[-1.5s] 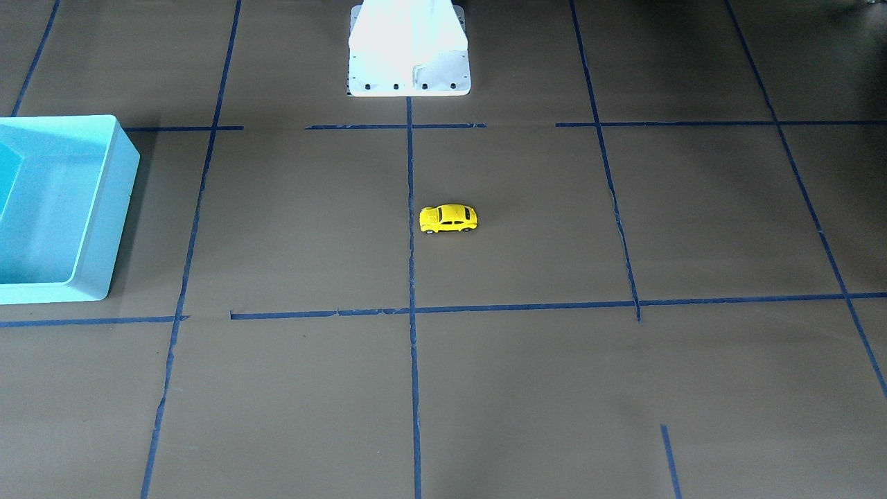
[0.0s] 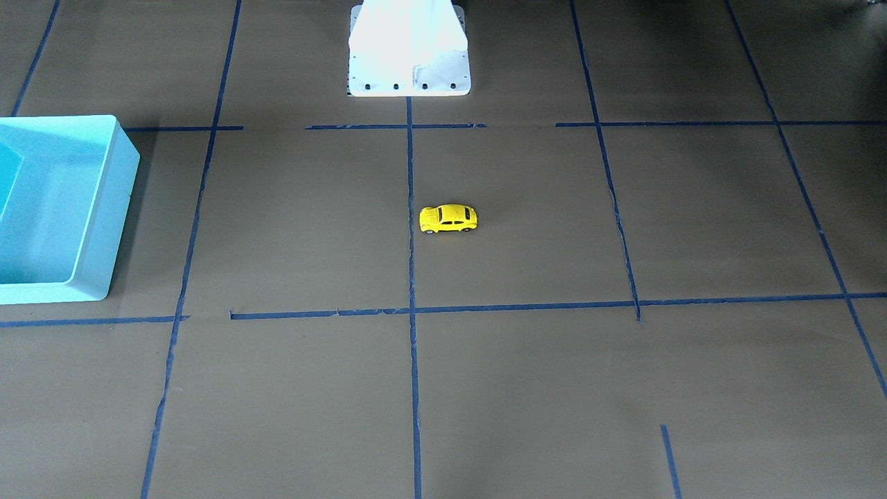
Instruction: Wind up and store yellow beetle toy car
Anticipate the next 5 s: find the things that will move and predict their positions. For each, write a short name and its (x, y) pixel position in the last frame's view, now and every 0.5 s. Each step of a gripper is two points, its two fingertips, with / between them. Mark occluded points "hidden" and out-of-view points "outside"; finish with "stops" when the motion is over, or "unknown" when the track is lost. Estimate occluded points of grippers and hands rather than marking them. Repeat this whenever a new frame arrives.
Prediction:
robot's left gripper: outside outside/(848, 179) (756, 218)/(704, 184) (613, 210)/(577, 168) (506, 168)/(487, 123) (491, 152)/(475, 107) (492, 173)/(487, 128) (473, 217)/(474, 170) (437, 229)/(437, 182) (425, 234)/(426, 191) (428, 239)/(430, 198)

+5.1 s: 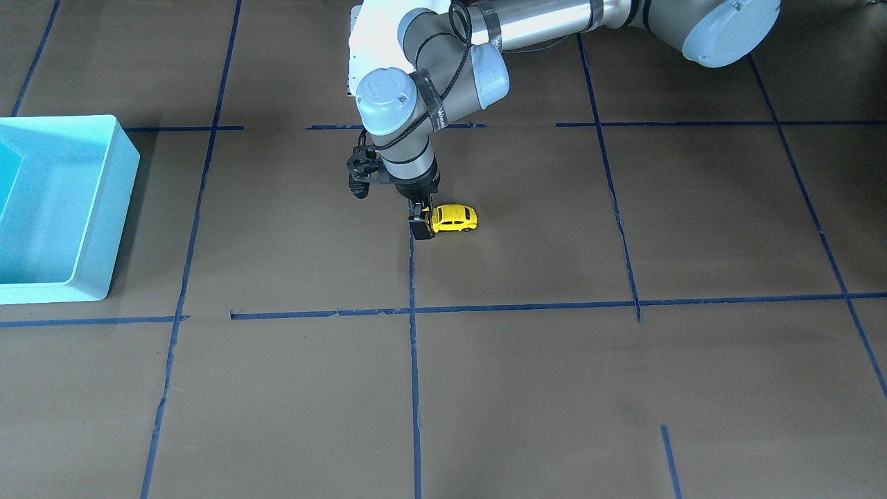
yellow beetle toy car: (449, 218) (449, 218) (449, 218) (445, 217) (430, 216) (414, 215) (403, 215) (410, 225) (415, 234) (411, 232) (407, 229)
robot's left gripper: (429, 239)/(431, 198) (429, 241)/(432, 201) (432, 241)/(435, 202) (437, 236)/(438, 214) (426, 233)/(428, 211) (400, 225)/(404, 203) (389, 233)/(392, 211) (400, 247)/(402, 225) (404, 250)/(406, 228) (400, 248)/(402, 226) (393, 244)/(395, 223)

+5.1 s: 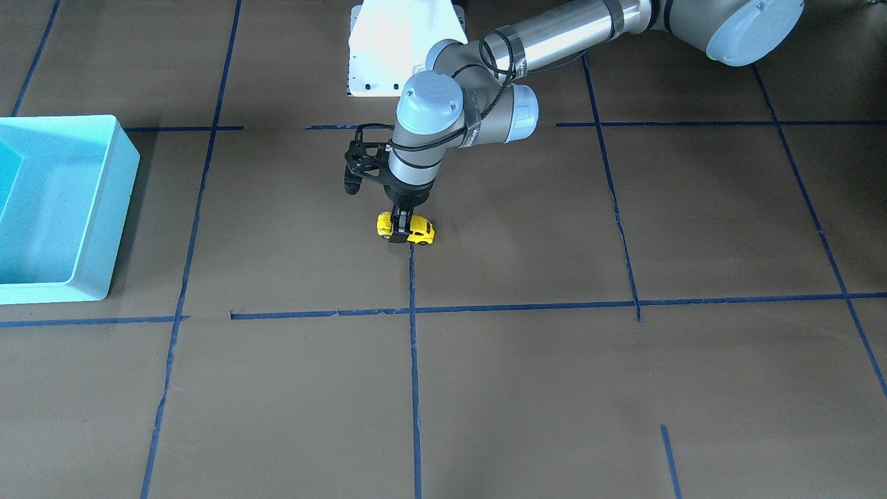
yellow beetle toy car: (406, 229) (409, 230) (413, 230) (418, 230) (424, 230) (434, 230) (445, 230) (455, 230) (467, 231) (476, 230) (481, 229)
robot's left gripper: (393, 244)/(395, 222) (395, 246)/(397, 224) (399, 247)/(401, 226) (403, 247)/(405, 224) (409, 248)/(411, 225) (421, 249)/(422, 226) (431, 248)/(431, 225) (441, 247)/(442, 225) (453, 249)/(454, 227) (462, 247)/(463, 224) (472, 247)/(472, 224)

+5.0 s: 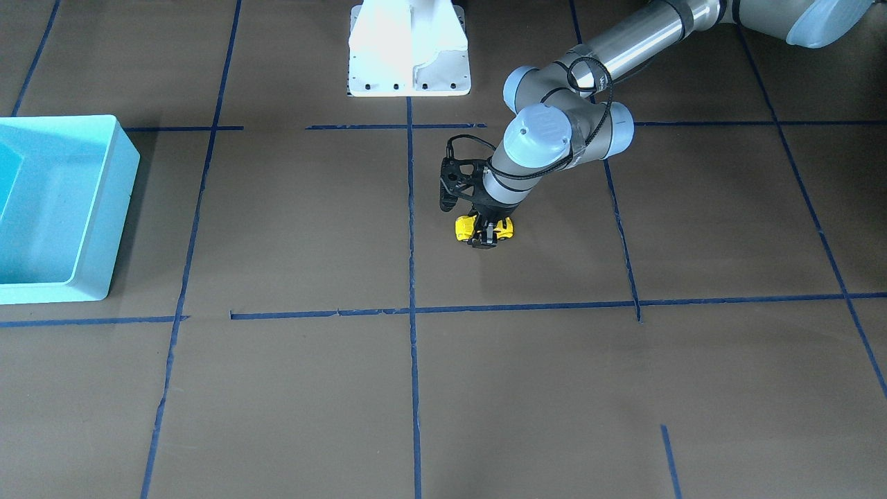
yellow beetle toy car: (485, 229) (435, 230) (385, 231) (304, 236) (222, 241) (157, 245) stops
robot's left gripper: (471, 247)/(472, 224) (478, 248)/(479, 223) (481, 255)/(482, 213) (488, 261)/(488, 219) (527, 278)/(522, 235) (582, 275)/(570, 231) (701, 245)/(674, 202) (823, 223)/(780, 187) outside/(869, 173) outside outside
robot's right gripper: outside outside outside outside outside outside outside outside outside (73, 221)/(16, 261) (150, 215)/(121, 261)

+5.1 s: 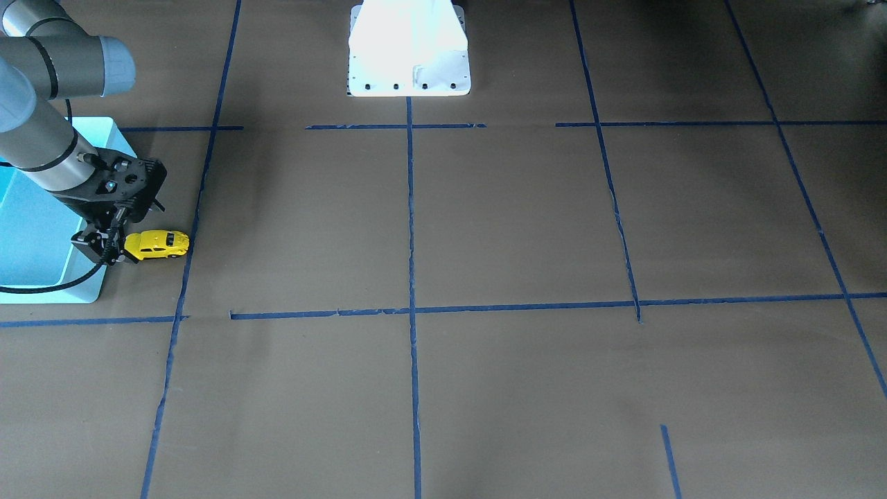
yellow beetle toy car: (157, 245) (157, 245) (157, 245) (157, 245) (157, 245) (156, 245) (155, 245) (154, 244) (107, 217) (49, 185) (39, 189)
robot's right gripper: (160, 213)/(135, 259) (168, 213)/(154, 258) (158, 218)/(145, 261) (164, 213)/(153, 255) (164, 216)/(154, 258) (164, 219)/(154, 260) (165, 221)/(156, 261) (161, 236)/(156, 255) (131, 194)/(124, 213) (49, 169)/(39, 189) (34, 182)/(25, 201)

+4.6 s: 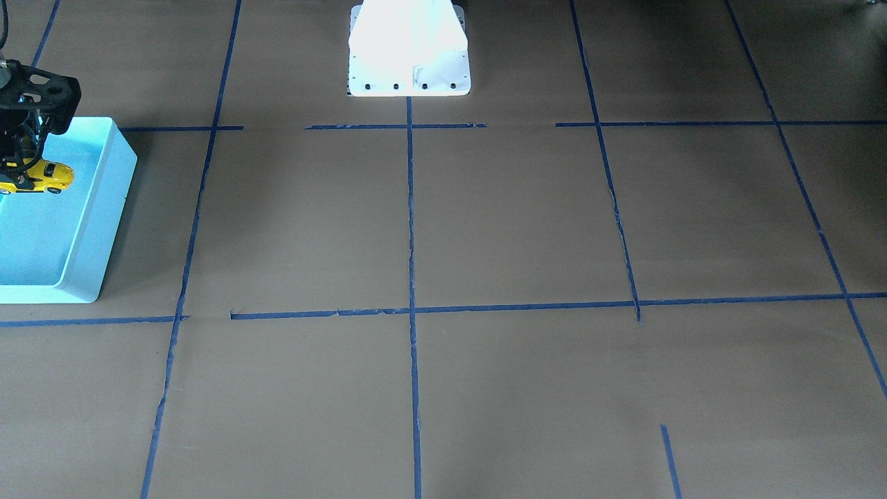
yellow beetle toy car: (36, 177) (40, 193) (44, 209) (48, 215) stops
robot's right gripper: (42, 169)/(33, 189) (33, 187)/(25, 207) (45, 205)/(38, 224) (59, 208)/(53, 227) (61, 206)/(54, 227) (68, 194)/(58, 226) (43, 183)/(22, 225) outside outside outside outside

